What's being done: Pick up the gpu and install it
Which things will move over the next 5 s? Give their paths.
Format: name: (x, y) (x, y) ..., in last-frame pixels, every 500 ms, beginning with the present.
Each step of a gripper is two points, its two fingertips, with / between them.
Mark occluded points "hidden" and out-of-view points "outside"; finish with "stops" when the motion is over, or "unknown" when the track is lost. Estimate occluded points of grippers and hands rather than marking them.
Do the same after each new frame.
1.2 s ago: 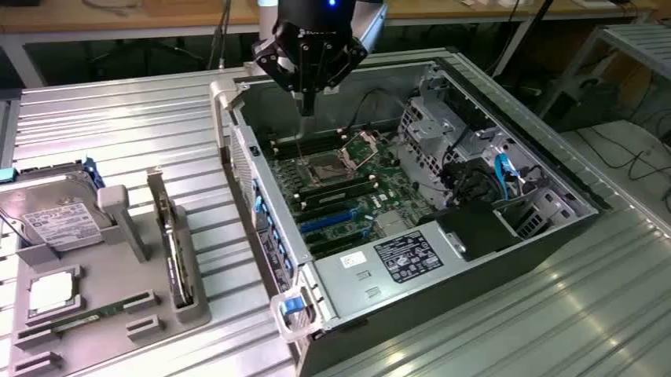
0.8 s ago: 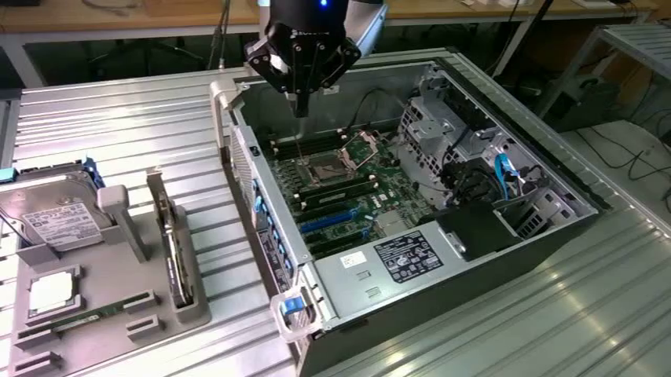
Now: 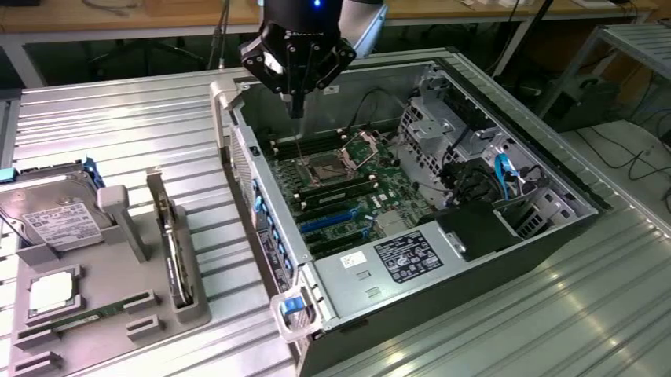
gripper: (296, 113)/(296, 113) (293, 114)/(293, 114) (290, 115)/(289, 115) (288, 115)/(287, 115) (286, 115)/(286, 115) (285, 116)/(284, 116) (282, 117)/(281, 117) (278, 119)/(277, 119) (274, 121)/(274, 121) (270, 123)/(270, 123) (268, 125)/(267, 125)

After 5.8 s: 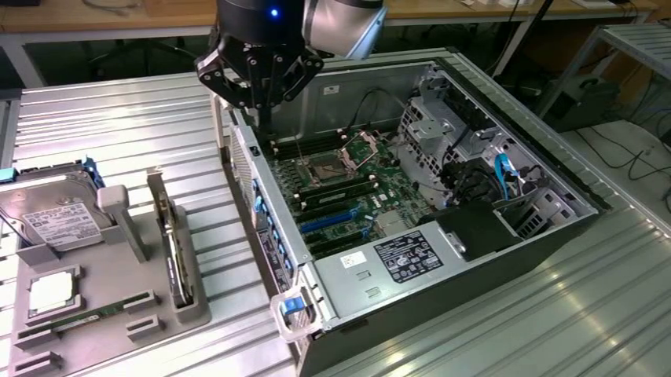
gripper: (264, 127)/(264, 127) (262, 129)/(261, 129) (260, 131)/(260, 131) (258, 133)/(258, 133) (256, 135)/(256, 135) (254, 136)/(254, 137) (252, 138)/(251, 138) (249, 140)/(248, 140) (247, 143)/(246, 143) (244, 147)/(243, 147) (240, 150)/(240, 150)

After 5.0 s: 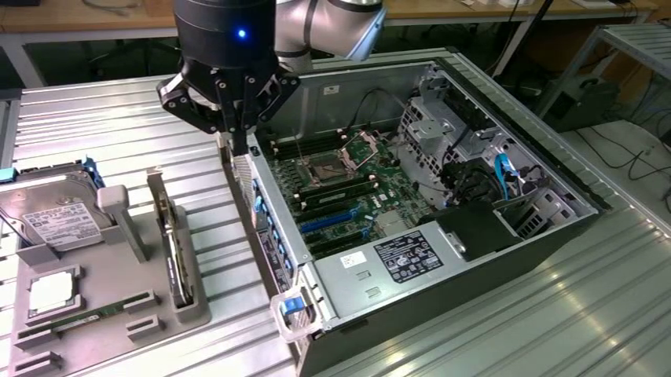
gripper: (240, 150)/(240, 150) (235, 152)/(234, 152) (227, 154)/(227, 155) (218, 157)/(217, 157) (204, 161)/(204, 161) (192, 165)/(192, 165) (183, 168)/(182, 168) (174, 171)/(174, 171) (166, 173)/(165, 174) (158, 176)/(157, 177) (151, 179)/(150, 179)

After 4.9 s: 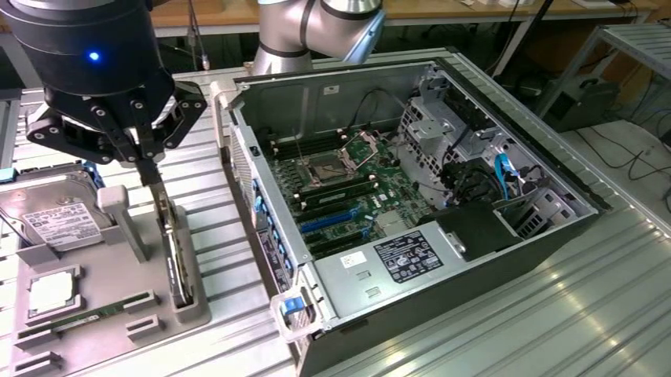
gripper: (152, 178)/(151, 179) (144, 182)/(144, 182) (144, 182)/(144, 182) (144, 182)/(144, 182) (157, 178)/(131, 185) (169, 173)/(116, 187) (170, 172)/(114, 187) (171, 173)/(115, 188) (172, 175)/(116, 189) stops

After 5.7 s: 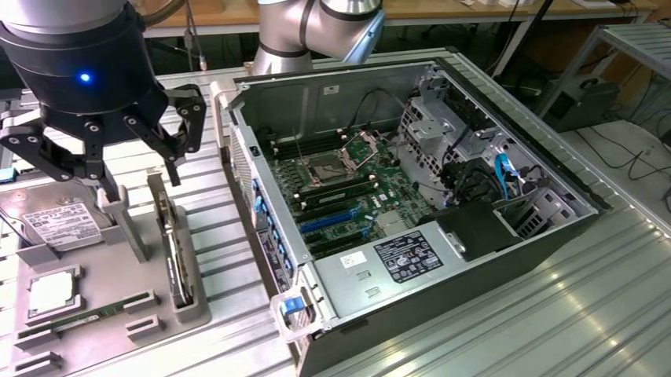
gripper: (173, 181)/(118, 195) (174, 182)/(119, 196) (174, 183)/(120, 197) (175, 185)/(121, 199) (175, 187)/(122, 201) (176, 190)/(123, 204) (178, 196)/(127, 210) (180, 201)/(129, 215) (180, 204)/(130, 218) (181, 208)/(132, 222) (182, 211)/(134, 225)

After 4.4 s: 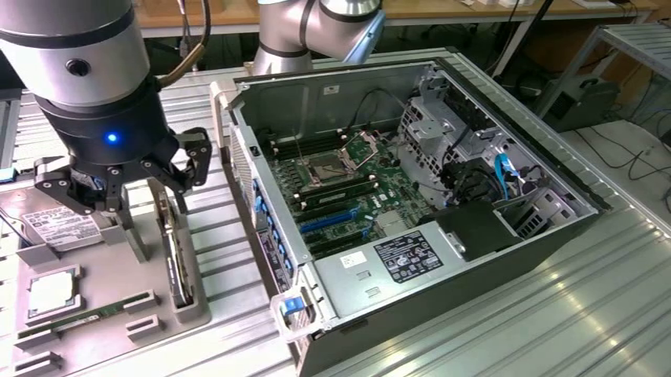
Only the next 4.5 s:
gripper: (181, 208)/(132, 222) (182, 211)/(134, 225) (183, 213)/(135, 227) (184, 215)/(136, 229) (184, 217)/(137, 231) (185, 219)/(138, 232) (185, 220)/(139, 233) (186, 223)/(141, 236) (187, 226)/(143, 240) (188, 228)/(144, 241)

